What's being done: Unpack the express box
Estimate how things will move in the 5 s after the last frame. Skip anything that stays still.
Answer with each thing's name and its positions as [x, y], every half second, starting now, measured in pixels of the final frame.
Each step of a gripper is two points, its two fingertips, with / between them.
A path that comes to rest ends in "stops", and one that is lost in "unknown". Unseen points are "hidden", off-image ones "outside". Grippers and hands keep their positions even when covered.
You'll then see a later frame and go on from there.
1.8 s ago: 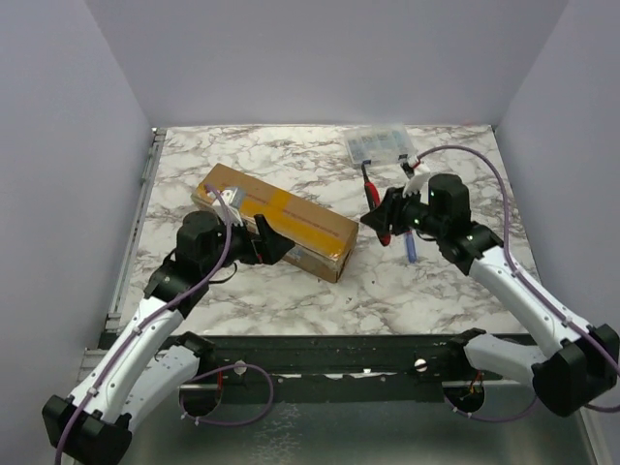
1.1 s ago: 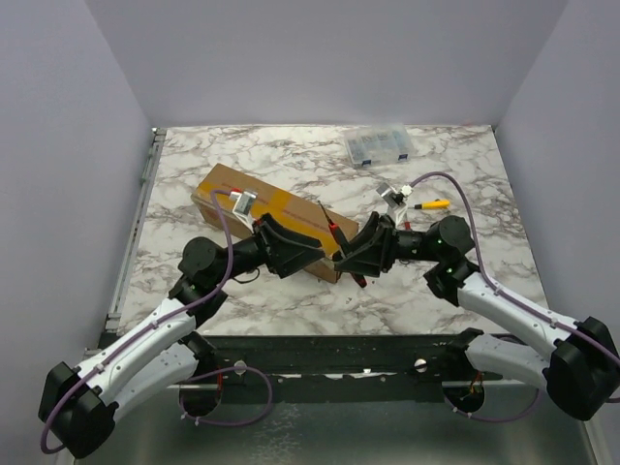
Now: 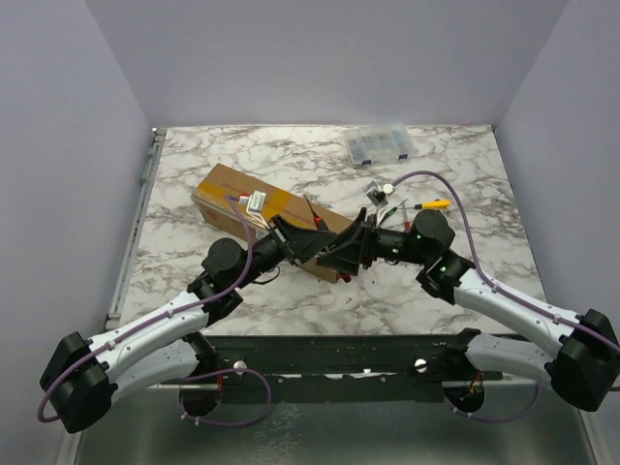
red and black utility knife: [330, 243] [320, 243] [311, 242] [310, 241] [312, 241] [313, 241] [309, 234] [302, 232] [301, 232] [355, 226] [377, 260]
robot's left gripper: [333, 232]/[335, 233] [318, 234]/[323, 231] [314, 238]/[320, 234] [308, 233]/[322, 223] [321, 229]/[327, 226] [321, 228]/[324, 227] [313, 226]/[316, 226] [310, 227]/[313, 226] [309, 226]/[313, 225] [296, 236]/[317, 225] [289, 257]/[310, 243]
robot's right gripper: [318, 260]/[321, 247] [305, 266]/[326, 249] [307, 256]/[317, 250] [314, 254]/[318, 251] [312, 254]/[313, 250] [306, 253]/[312, 243] [301, 256]/[323, 239] [297, 252]/[317, 238] [300, 248]/[313, 239] [352, 242]/[367, 237] [376, 278]/[391, 273]

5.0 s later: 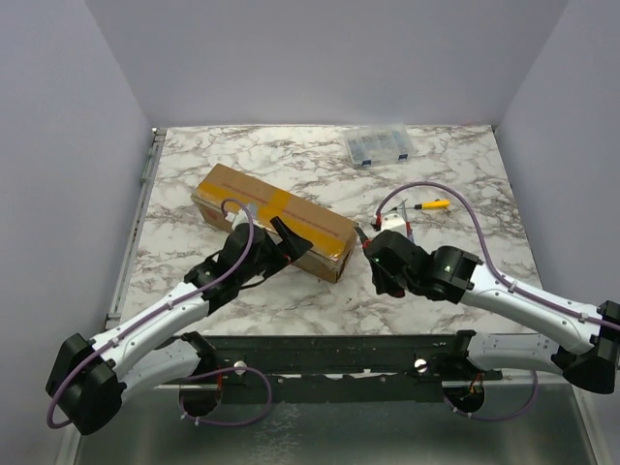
brown cardboard express box: [274, 222] [277, 217] [280, 213] [280, 213] [281, 213] [281, 213] [281, 213] [281, 213] [281, 211] [280, 208] [279, 205]
red and black utility knife: [377, 260] [377, 264] [377, 268] [374, 269] [371, 271] [367, 272] [362, 275] [359, 279] [360, 282] [358, 287] [354, 293]
robot's left gripper: [289, 257]/[311, 243] [280, 243]/[300, 228] [288, 241]/[309, 230] [305, 255]/[319, 244] [317, 260]/[331, 249] [322, 262]/[335, 250] [326, 260]/[337, 250] [326, 259]/[336, 250] [325, 259]/[335, 249] [324, 258]/[331, 247] [320, 261]/[328, 249]
robot's right gripper: [376, 278]/[391, 273] [379, 290]/[394, 284] [379, 292]/[394, 286] [375, 293]/[390, 285] [375, 294]/[389, 287] [374, 296]/[388, 288] [372, 296]/[385, 286] [366, 296]/[379, 286] [361, 297]/[374, 287] [357, 298]/[370, 288] [347, 303]/[360, 292]

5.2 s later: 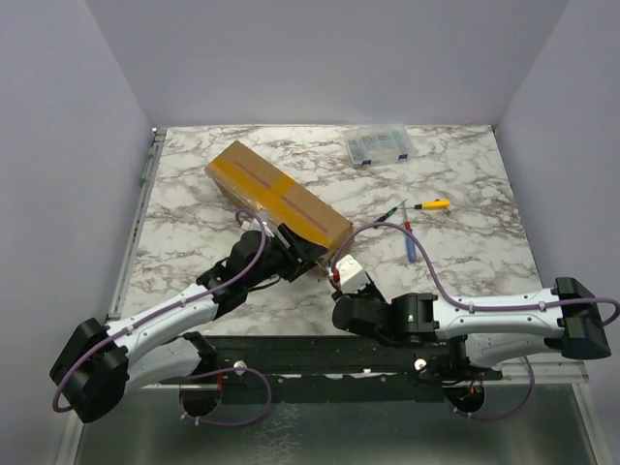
brown cardboard express box: [279, 204] [305, 204] [316, 203] [316, 203] [318, 207] stops
red and black utility knife: [353, 294] [354, 297] [372, 264] [374, 223] [359, 232] [358, 235] [351, 230] [335, 230] [325, 231] [325, 221] [326, 215]
robot's left gripper: [317, 259]/[326, 248] [316, 245]/[325, 232] [294, 238]/[310, 225] [283, 232]/[305, 219] [292, 245]/[311, 235] [281, 241]/[301, 233] [312, 228]/[324, 226] [319, 223]/[328, 219] [325, 223]/[328, 221] [328, 211]/[329, 210] [327, 203]/[327, 201]
robot's right gripper: [346, 304]/[359, 294] [345, 312]/[358, 302] [367, 287]/[383, 283] [364, 231]/[377, 231] [344, 248]/[352, 249] [353, 243]/[362, 242] [341, 249]/[353, 244] [325, 249]/[337, 242] [316, 249]/[329, 241] [319, 246]/[351, 238] [340, 233]/[349, 235]

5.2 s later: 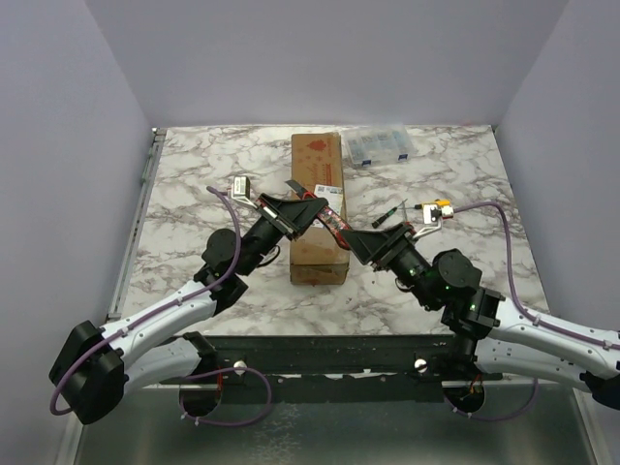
red and black utility knife: [324, 214] [324, 213] [336, 219] [347, 262] [334, 305] [335, 315] [341, 290] [347, 276] [345, 272] [348, 272] [378, 230]
robot's left gripper: [325, 200]/[325, 199] [324, 198]/[323, 197] [313, 232]/[312, 224] [290, 216]/[309, 231] [329, 287]/[331, 310] [335, 317]/[334, 319] [343, 296]/[343, 299] [348, 279]/[348, 282] [347, 277]/[346, 281] [349, 277]/[349, 280] [320, 225]/[336, 235]
robot's right gripper: [342, 228]/[349, 230] [335, 227]/[340, 228] [346, 229]/[350, 229] [359, 268]/[364, 264] [348, 307]/[350, 301] [350, 312]/[351, 306] [336, 293]/[345, 266] [344, 264]/[346, 257] [338, 256]/[339, 251] [334, 256]/[336, 251] [371, 212]/[378, 211]

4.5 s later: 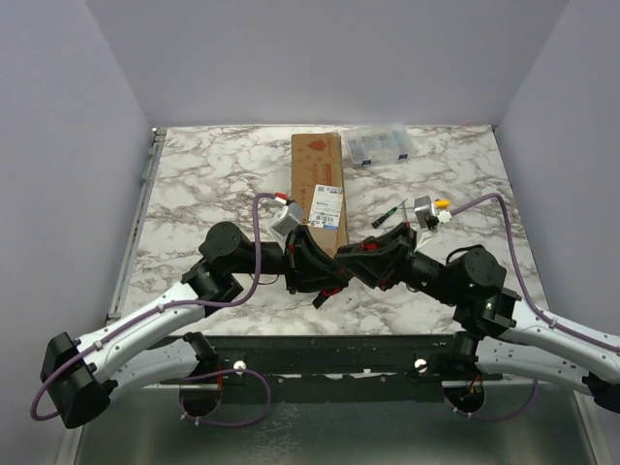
brown cardboard express box: [319, 208] [319, 208] [317, 213] [314, 218] stops
red and black utility knife: [348, 272] [378, 230] [375, 218] [363, 214] [355, 187] [337, 161] [325, 147] stops
robot's left gripper: [349, 277]/[349, 280] [322, 226]/[338, 237] [289, 236]/[308, 231] [289, 257]/[307, 251] [282, 186]/[287, 184] [303, 183]/[303, 183] [302, 185]/[302, 185] [302, 185]/[302, 185] [302, 185]/[302, 185] [301, 184]/[301, 184] [304, 180]/[304, 180]
robot's right gripper: [333, 256]/[335, 251] [369, 212]/[377, 212] [367, 199]/[374, 199] [344, 206]/[351, 205] [349, 161]/[356, 160] [330, 132]/[337, 131] [324, 127]/[331, 126] [322, 130]/[329, 129] [321, 132]/[328, 131] [322, 135]/[329, 134] [323, 138]/[330, 137]

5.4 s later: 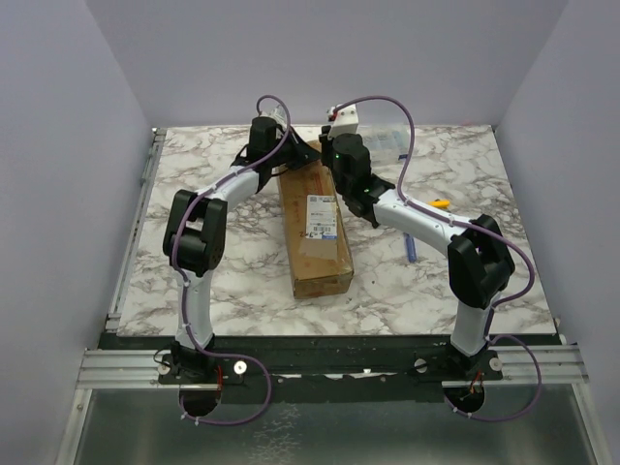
brown cardboard express box: [313, 220] [314, 220] [314, 220] [315, 220] [314, 220] [313, 220] [312, 220] [311, 221] [312, 221] [312, 221] [285, 227]
red and black utility knife: [325, 150] [331, 156] [331, 163] [333, 170] [335, 187] [339, 215] [339, 251] [341, 288] [382, 257] [359, 238] [342, 232]
robot's left gripper: [319, 153]/[319, 153] [318, 153]/[318, 153] [318, 153]/[318, 153] [318, 154]/[318, 154] [317, 154]/[317, 154] [317, 154]/[317, 154] [316, 152]/[316, 152] [317, 152]/[317, 152] [309, 150]/[327, 143] [267, 199]/[289, 194] [245, 191]/[269, 183]
robot's right gripper: [324, 138]/[331, 137] [329, 143]/[336, 143] [330, 156]/[337, 155] [332, 163]/[339, 162] [336, 179]/[344, 178] [340, 208]/[348, 207] [347, 245]/[355, 244] [355, 290]/[363, 288] [382, 250]/[390, 250] [355, 234]/[362, 232] [312, 240]/[318, 237]

